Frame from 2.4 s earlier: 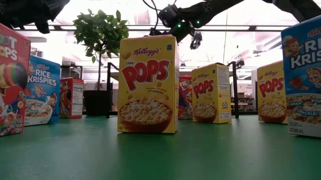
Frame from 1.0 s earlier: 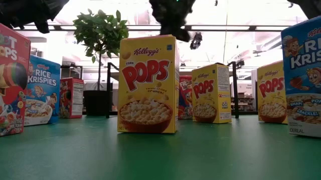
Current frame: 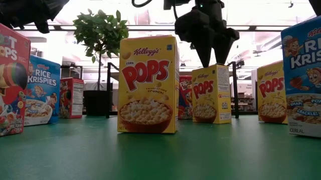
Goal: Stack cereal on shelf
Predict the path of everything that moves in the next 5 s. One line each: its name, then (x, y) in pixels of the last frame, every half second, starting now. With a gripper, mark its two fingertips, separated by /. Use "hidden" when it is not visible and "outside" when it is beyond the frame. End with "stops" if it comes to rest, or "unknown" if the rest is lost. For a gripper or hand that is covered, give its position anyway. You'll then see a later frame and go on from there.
yellow Corn Pops box: (212, 93) (210, 93) (210, 93) (193, 68) (176, 42) (156, 27) (168, 48) (168, 55) (169, 57) (171, 59) (172, 60)
robot's left gripper: outside outside outside outside outside outside (69, 2)/(69, 2) stops
robot's right gripper: (208, 68)/(221, 70) (199, 59)/(211, 63) (204, 70)/(216, 72) (205, 71)/(213, 72) (188, 34)/(194, 41) (166, 8)/(169, 15) (175, 37)/(177, 40) (171, 43)/(173, 45) (170, 47)/(172, 49) (171, 41)/(175, 44) (189, 43)/(190, 44)

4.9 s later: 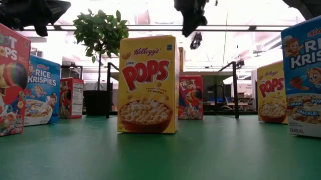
robot's right gripper: (184, 37)/(186, 39) (185, 55)/(185, 55) (180, 56)/(180, 56) (181, 57)/(181, 57) (171, 65)/(171, 65) (168, 66)/(168, 66) (176, 71)/(176, 71) (169, 73)/(169, 73) (174, 70)/(174, 70) (167, 68)/(167, 68) (173, 68)/(173, 68)

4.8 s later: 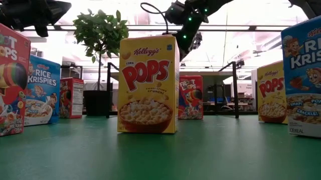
robot's right gripper: (171, 67)/(172, 67) (171, 68)/(171, 68) (167, 60)/(167, 60) (151, 44)/(151, 44) (156, 58)/(156, 58) (156, 59)/(156, 59) (156, 59)/(156, 59) (154, 52)/(154, 52) (185, 53)/(185, 53) (189, 64)/(189, 64) (188, 79)/(187, 75)

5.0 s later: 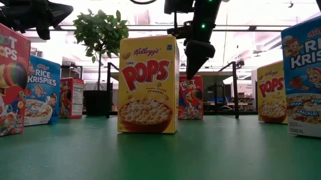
red Froot Loops box: (190, 98) (190, 98) (190, 98) (190, 98) (190, 98) (190, 93) (190, 86) (190, 70) (194, 44) (197, 56) (197, 63)
robot's right gripper: (188, 79)/(187, 75) (188, 79)/(187, 75) (184, 69)/(183, 66) (187, 75)/(187, 70) (188, 84)/(188, 78) (188, 87)/(187, 84) (188, 86)/(187, 84) (189, 53)/(188, 55) (196, 32)/(194, 34) (196, 53)/(195, 54) (195, 59)/(194, 60)

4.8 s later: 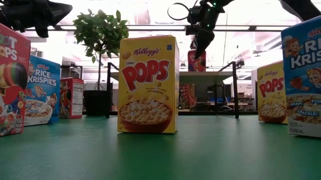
robot's right gripper: (195, 60)/(194, 60) (195, 59)/(195, 60) (194, 55)/(193, 56) (187, 48)/(188, 48) (187, 55)/(187, 55) (186, 58)/(186, 58) (185, 57)/(185, 57) (175, 43)/(175, 43) (164, 44)/(164, 44) (172, 71)/(172, 71) (173, 72)/(173, 72)

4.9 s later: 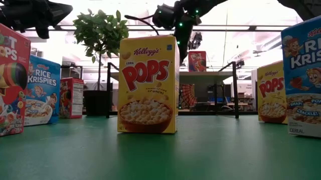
yellow Corn Pops box: (148, 84) (148, 84) (148, 84) (148, 84) (148, 84) (148, 84) (148, 84) (148, 84) (149, 84) (147, 72) (148, 26)
robot's left gripper: (72, 7)/(72, 7) (72, 8)/(72, 8) (72, 7)/(72, 7) (72, 7)/(72, 7) (72, 7)/(72, 7) (67, 2)/(67, 2) outside stops
robot's right gripper: (173, 71)/(173, 71) (174, 72)/(174, 72) (155, 53)/(155, 53) (147, 8)/(147, 8) (149, 2)/(149, 2) (150, 7)/(156, 25) (150, 21)/(157, 43) (155, 41)/(161, 56) (157, 44)/(160, 53) (157, 39)/(159, 46) (154, 0)/(154, 6)

